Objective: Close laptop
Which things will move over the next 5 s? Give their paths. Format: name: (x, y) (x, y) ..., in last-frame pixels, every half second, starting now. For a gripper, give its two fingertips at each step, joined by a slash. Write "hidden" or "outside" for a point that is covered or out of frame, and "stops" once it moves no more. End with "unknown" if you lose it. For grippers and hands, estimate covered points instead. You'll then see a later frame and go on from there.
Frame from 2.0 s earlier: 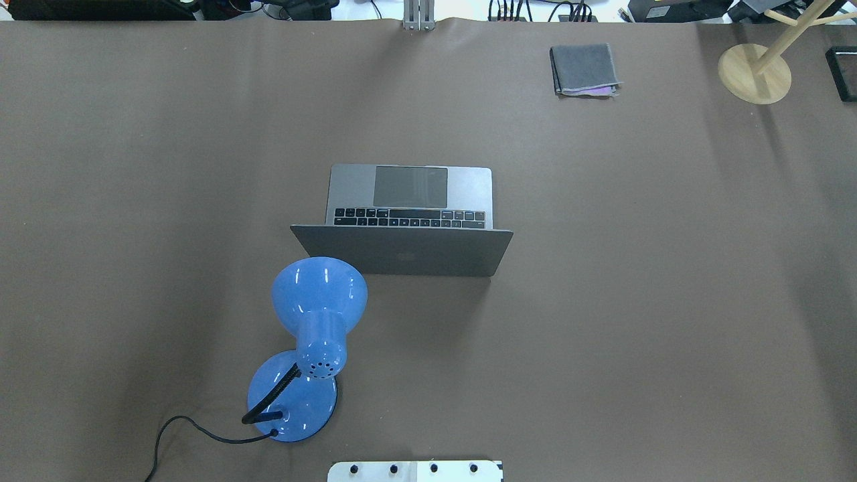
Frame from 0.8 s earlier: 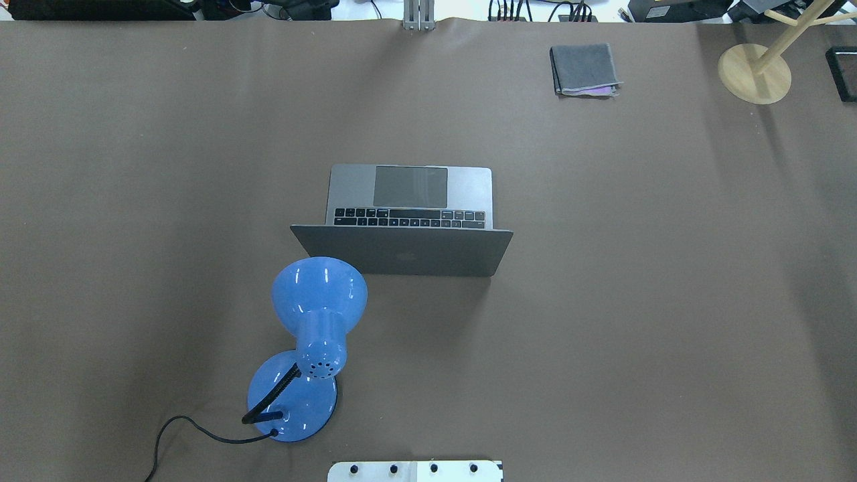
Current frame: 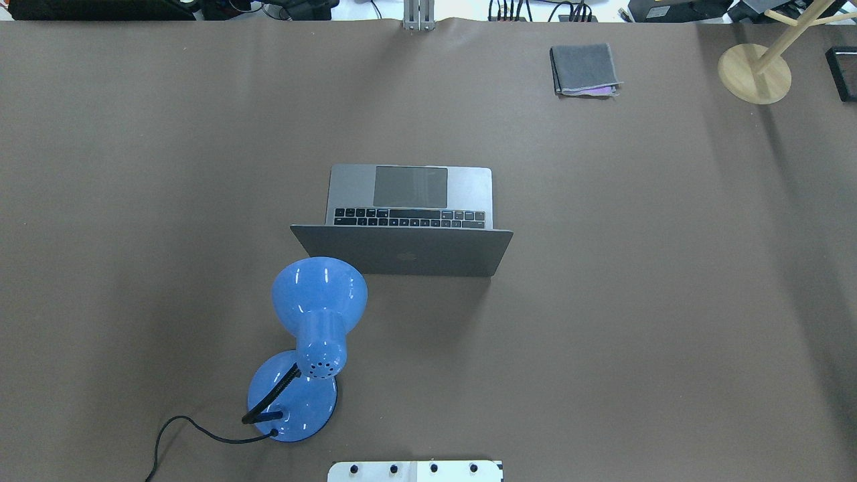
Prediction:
robot's left gripper: outside outside outside (30, 153)/(61, 159) (114, 208)/(129, 207) (182, 238)/(182, 238) (230, 252)/(230, 252) (269, 251)/(269, 251) (277, 256)/(277, 256) (290, 254)/(290, 254) (300, 255)/(300, 255)
robot's right gripper: outside outside (854, 222)/outside (751, 244)/(789, 248) (699, 290)/(718, 293) (632, 310)/(632, 310) (554, 312)/(554, 312) (505, 312)/(505, 312) (494, 294)/(494, 294) (490, 265)/(490, 265) (488, 253)/(488, 253)

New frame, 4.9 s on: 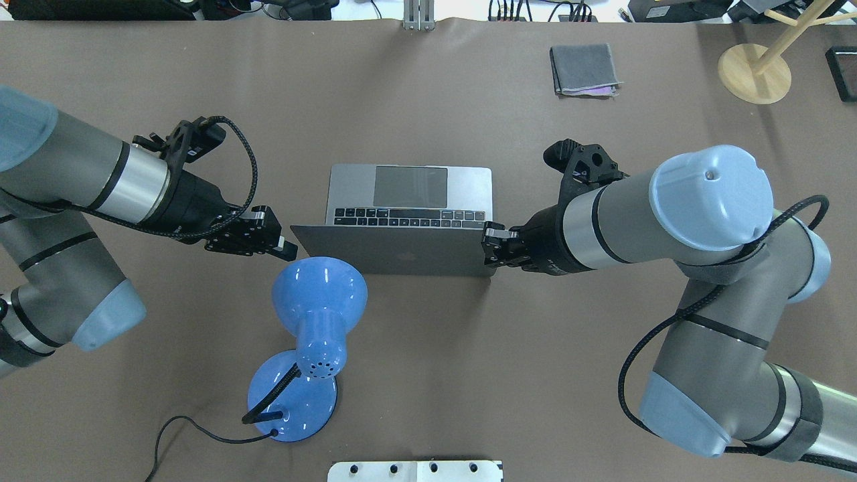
robot's left gripper: (298, 255)/(298, 255) (306, 252)/(306, 252) (315, 244)/(315, 244) (322, 220)/(322, 220) (320, 189)/(320, 189) (324, 167)/(324, 167) (326, 158)/(326, 158) (332, 158)/(332, 158) (339, 171)/(339, 171) (340, 171)/(340, 171) (314, 162)/(317, 161)
robot's right gripper: (488, 256)/(488, 256) (492, 239)/(492, 239) (495, 216)/(495, 216) (497, 199)/(497, 199) (496, 194)/(496, 194) (495, 188)/(495, 188) (495, 184)/(495, 184) (492, 181)/(492, 181) (491, 181)/(491, 181) (488, 179)/(488, 179) (517, 166)/(520, 167)

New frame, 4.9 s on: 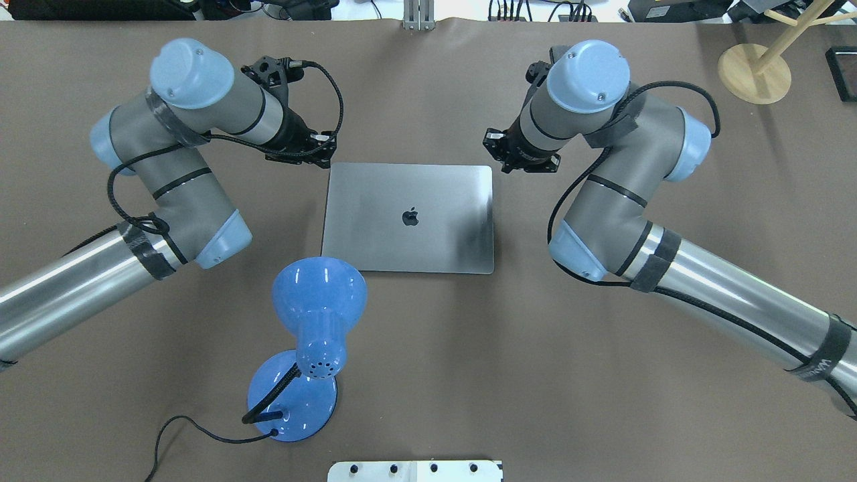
robot's left gripper: (327, 165)/(328, 165) (220, 139)/(247, 140) (49, 116)/(96, 131) outside outside outside outside outside outside outside outside
robot's right gripper: (504, 168)/(505, 169) (569, 158)/(596, 164) (719, 184)/(774, 181) outside outside outside outside outside outside stops

